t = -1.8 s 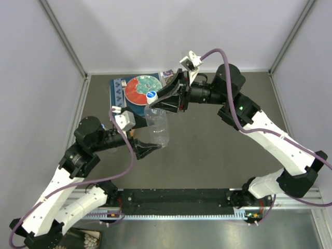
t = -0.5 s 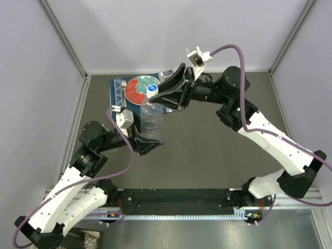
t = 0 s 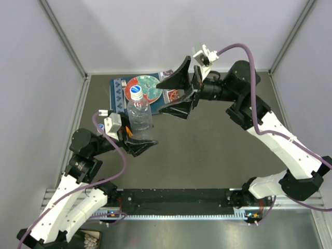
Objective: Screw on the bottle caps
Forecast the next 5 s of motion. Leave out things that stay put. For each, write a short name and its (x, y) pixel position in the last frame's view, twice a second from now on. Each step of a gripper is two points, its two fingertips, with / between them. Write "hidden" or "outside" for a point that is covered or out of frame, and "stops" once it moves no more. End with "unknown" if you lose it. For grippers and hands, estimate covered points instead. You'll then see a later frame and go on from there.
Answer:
clear plastic bottle: (140, 115) (143, 129) (148, 129) (148, 129) (148, 127) (143, 117) (140, 111) (138, 107) (132, 102) (134, 111) (145, 128)
blue and white bottle cap: (136, 91) (143, 106) (148, 105) (148, 105) (147, 104) (138, 94) (136, 89) (134, 86) (126, 82) (127, 91) (141, 106)
robot's left gripper: (154, 125)/(158, 140) (158, 138)/(158, 155) (161, 139)/(160, 155) (161, 139)/(160, 155) (161, 138)/(160, 154) (154, 124)/(160, 138) (149, 121)/(157, 132) (143, 117)/(153, 126) (139, 113)/(150, 121) (150, 117)/(156, 130) (163, 142)/(160, 158)
robot's right gripper: (158, 109)/(157, 87) (163, 109)/(149, 89) (159, 111)/(145, 97) (152, 115)/(143, 108) (150, 113)/(144, 108) (137, 97)/(136, 93) (136, 93)/(137, 88) (127, 90)/(131, 86) (130, 102)/(139, 92) (149, 102)/(159, 83) (156, 110)/(143, 86)

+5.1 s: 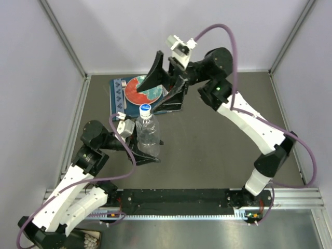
clear plastic bottle: (148, 132) (149, 132) (149, 130) (148, 121) (145, 114) (140, 108) (139, 105) (148, 109) (153, 121) (152, 126) (152, 128)
blue and white bottle cap: (145, 109) (149, 109) (147, 108) (146, 101) (143, 94) (138, 88) (138, 84) (154, 87) (162, 100) (159, 104) (159, 107)
robot's left gripper: (164, 143)/(161, 159) (164, 143)/(162, 159) (164, 141)/(162, 157) (160, 130)/(163, 145) (153, 125)/(160, 137) (146, 119)/(155, 129) (141, 114)/(152, 122) (155, 122)/(160, 136) (159, 129)/(161, 144) (160, 136)/(160, 151) (160, 137)/(159, 153)
robot's right gripper: (151, 112)/(138, 94) (153, 119)/(144, 111) (150, 117)/(145, 113) (144, 109)/(141, 105) (143, 102)/(143, 97) (136, 93)/(139, 89) (130, 102)/(142, 92) (152, 112)/(161, 95) (161, 117)/(162, 93) (174, 109)/(163, 87) (166, 117)/(154, 102)

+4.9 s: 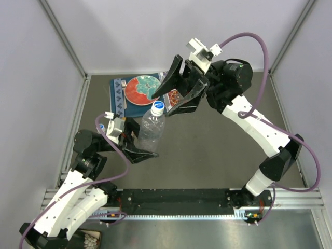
clear plastic bottle: (151, 128) (152, 129) (149, 123) (145, 114) (134, 106) (131, 103) (135, 109) (141, 123) (144, 130) stops
blue and white bottle cap: (158, 106) (160, 109) (152, 101) (145, 93) (130, 87) (127, 83) (131, 90) (138, 103) (141, 109) stops
robot's left gripper: (160, 137)/(159, 153) (160, 137)/(159, 153) (160, 133)/(160, 149) (151, 120)/(158, 132) (139, 112)/(150, 121) (134, 113)/(145, 120) (142, 115)/(151, 125) (158, 134)/(159, 149) (161, 140)/(159, 156) stops
robot's right gripper: (166, 115)/(154, 100) (164, 116)/(156, 107) (156, 110)/(152, 105) (146, 95)/(146, 90) (124, 91)/(128, 87) (124, 94)/(134, 87) (143, 94)/(152, 83) (162, 123)/(152, 103) (150, 119)/(137, 104) (147, 120)/(135, 107) (141, 116)/(133, 108)

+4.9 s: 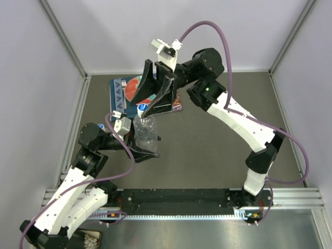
clear plastic bottle: (145, 129) (144, 127) (143, 122) (139, 111) (135, 107) (139, 108) (144, 114) (147, 119) (147, 119) (146, 119) (142, 113)
blue and white bottle cap: (143, 108) (139, 106) (138, 103) (137, 92) (132, 89) (139, 89) (145, 94) (147, 97) (146, 97) (143, 97) (140, 94)
robot's left gripper: (161, 139)/(160, 154) (160, 135)/(161, 150) (158, 130)/(161, 144) (145, 122)/(154, 132) (136, 119)/(147, 126) (139, 115)/(150, 124) (153, 123)/(159, 137) (159, 129)/(161, 144) (159, 129)/(161, 143) (158, 130)/(160, 144) (151, 121)/(157, 133)
robot's right gripper: (142, 118)/(131, 107) (137, 115)/(132, 110) (136, 111)/(133, 106) (132, 99)/(134, 94) (127, 88)/(133, 86) (133, 88)/(147, 81) (155, 107)/(151, 90) (148, 103)/(139, 91) (148, 105)/(141, 97) (142, 101)/(139, 98) (139, 98)/(139, 93)

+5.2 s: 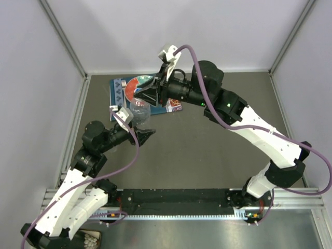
clear plastic bottle: (140, 109) (137, 108) (133, 106) (141, 123) (143, 123) (142, 123) (141, 121) (138, 113) (137, 114) (137, 114) (138, 118)
blue and white bottle cap: (138, 91) (134, 90) (130, 88) (138, 103) (141, 103) (140, 103) (137, 101) (133, 94) (133, 95) (133, 96) (133, 98)
robot's left gripper: (146, 118)/(154, 129) (136, 115)/(147, 123) (142, 116)/(151, 126) (157, 134)/(158, 149) (158, 134)/(158, 148) (158, 133)/(158, 148) (156, 131)/(159, 145) (147, 121)/(154, 132) (138, 117)/(148, 125) (145, 120)/(153, 131) (156, 133)/(157, 148)
robot's right gripper: (134, 95)/(137, 91) (127, 87)/(135, 83) (154, 68)/(164, 57) (145, 103)/(138, 87) (147, 110)/(136, 98) (142, 112)/(134, 104) (134, 105)/(132, 101) (127, 97)/(130, 93) (121, 93)/(131, 87) (153, 81)/(164, 69) (143, 106)/(135, 94)

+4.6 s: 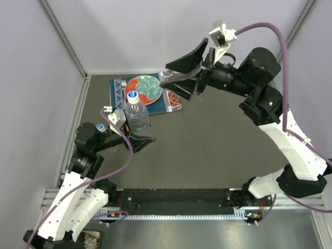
clear plastic bottle: (137, 115) (138, 119) (139, 123) (140, 125) (140, 125) (141, 119) (136, 111) (133, 109) (134, 110) (134, 112) (140, 119)
blue and white bottle cap: (133, 96) (134, 99) (135, 103) (135, 104) (135, 104) (137, 99) (133, 93) (130, 92) (130, 93) (130, 95) (136, 103)
robot's left gripper: (151, 125)/(156, 137) (156, 134)/(157, 148) (156, 135)/(157, 149) (156, 135)/(157, 149) (156, 135)/(157, 149) (152, 127)/(157, 140) (144, 120)/(152, 131) (144, 120)/(152, 130) (145, 121)/(152, 132) (143, 122)/(152, 134) (134, 117)/(148, 131)
robot's right gripper: (160, 85)/(165, 68) (140, 108)/(132, 98) (143, 112)/(133, 102) (136, 113)/(127, 105) (131, 111)/(127, 107) (134, 105)/(133, 100) (127, 108)/(135, 94) (133, 104)/(141, 91) (126, 103)/(130, 95) (130, 103)/(133, 98) (151, 120)/(154, 115)

